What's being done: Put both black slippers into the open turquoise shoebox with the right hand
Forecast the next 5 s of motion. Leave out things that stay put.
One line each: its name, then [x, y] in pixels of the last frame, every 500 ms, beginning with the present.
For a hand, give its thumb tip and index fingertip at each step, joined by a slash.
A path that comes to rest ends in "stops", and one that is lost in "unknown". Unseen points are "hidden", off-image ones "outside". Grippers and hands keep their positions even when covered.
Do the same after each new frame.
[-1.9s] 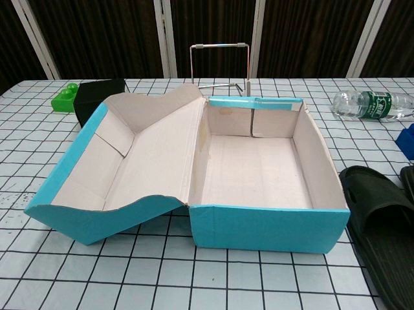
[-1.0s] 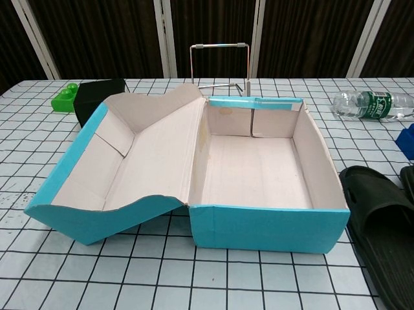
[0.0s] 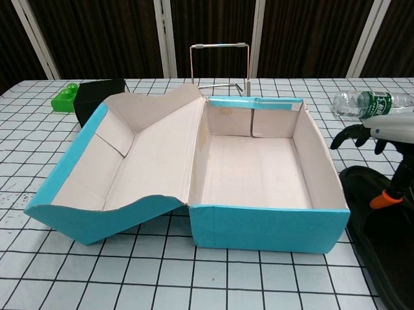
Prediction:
black slipper: [388, 238] [388, 238] [395, 238] [397, 238] [398, 238] [398, 238] [398, 239] [400, 240] [391, 236] [390, 221] [383, 186]
five-fingered robot hand: [371, 205]/[332, 149] [371, 214]/[334, 160] [386, 220]/[349, 172] [378, 209]/[342, 156] [406, 180]/[367, 129] [413, 210]/[366, 165] [404, 220]/[359, 174] [409, 226]/[368, 176] [398, 215]/[366, 169] [400, 193]/[370, 146] [392, 153]/[364, 105]

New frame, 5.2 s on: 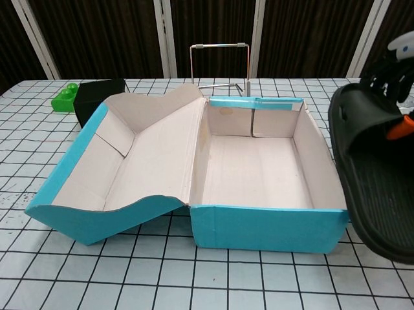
black slipper: [380, 170] [313, 97] [261, 77] [249, 103] [241, 122] [231, 141] [223, 158] [215, 169] [209, 178] [211, 185] [212, 187]
open turquoise shoebox: [193, 172] [193, 172] [193, 172] [193, 172] [192, 173] [190, 178] [186, 184] [178, 188] [170, 193] [170, 199] [168, 200]
five-fingered robot hand: [387, 136]/[360, 87] [327, 66]/[320, 24] [277, 53]/[275, 8] [264, 87]/[259, 33] [255, 108]/[251, 52] [245, 130]/[239, 76] [235, 150]/[227, 98] [226, 160]/[220, 110] [222, 173]/[215, 121] [226, 184]/[217, 132] [229, 185]/[218, 135]

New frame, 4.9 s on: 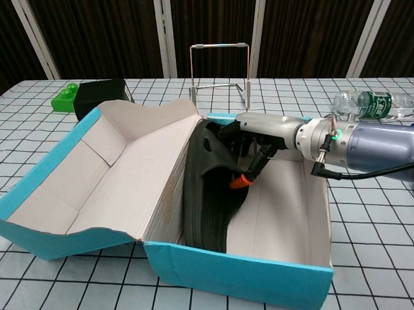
open turquoise shoebox: [169, 200] [167, 200] [171, 198] [175, 195] [182, 194] stops
five-fingered robot hand: [230, 185]/[219, 135] [227, 186]/[214, 135] [225, 177]/[210, 127] [226, 170]/[211, 122] [234, 174]/[212, 125] [244, 180]/[213, 125] [260, 171]/[225, 118] [297, 141]/[260, 85] outside outside outside

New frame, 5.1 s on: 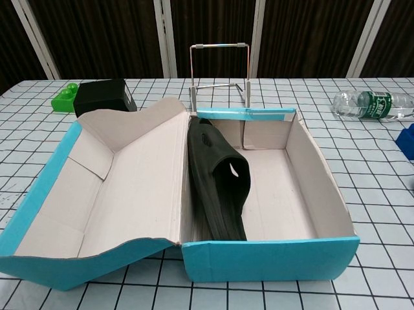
black slipper: hidden hidden hidden hidden hidden [413, 228] [413, 222] [413, 210] hidden [386, 100] [328, 106]
five-fingered robot hand: outside outside outside outside outside outside outside outside outside [413, 123]/[398, 45] [347, 119]/[336, 56]

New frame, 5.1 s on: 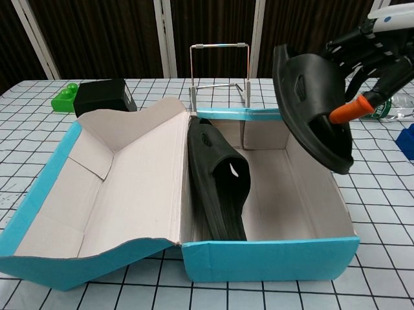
black slipper: [313, 107] [295, 97] [281, 79] [262, 111] [262, 136] [262, 158] [267, 168] [270, 180] [270, 187] stops
five-fingered robot hand: [330, 118]/[320, 58] [312, 80]/[305, 59] [304, 37]/[298, 61] [282, 80]/[275, 69] [273, 118]/[273, 95] [272, 147]/[272, 117] [276, 165]/[276, 126] [280, 186]/[281, 140] [281, 203]/[282, 150] [281, 210]/[280, 150] [284, 198]/[278, 144]

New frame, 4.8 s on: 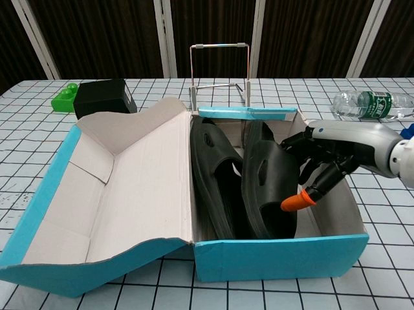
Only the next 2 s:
five-fingered robot hand: [281, 206]/[280, 145] [290, 189]/[276, 141] [305, 175]/[278, 125] [332, 130]/[303, 80] outside

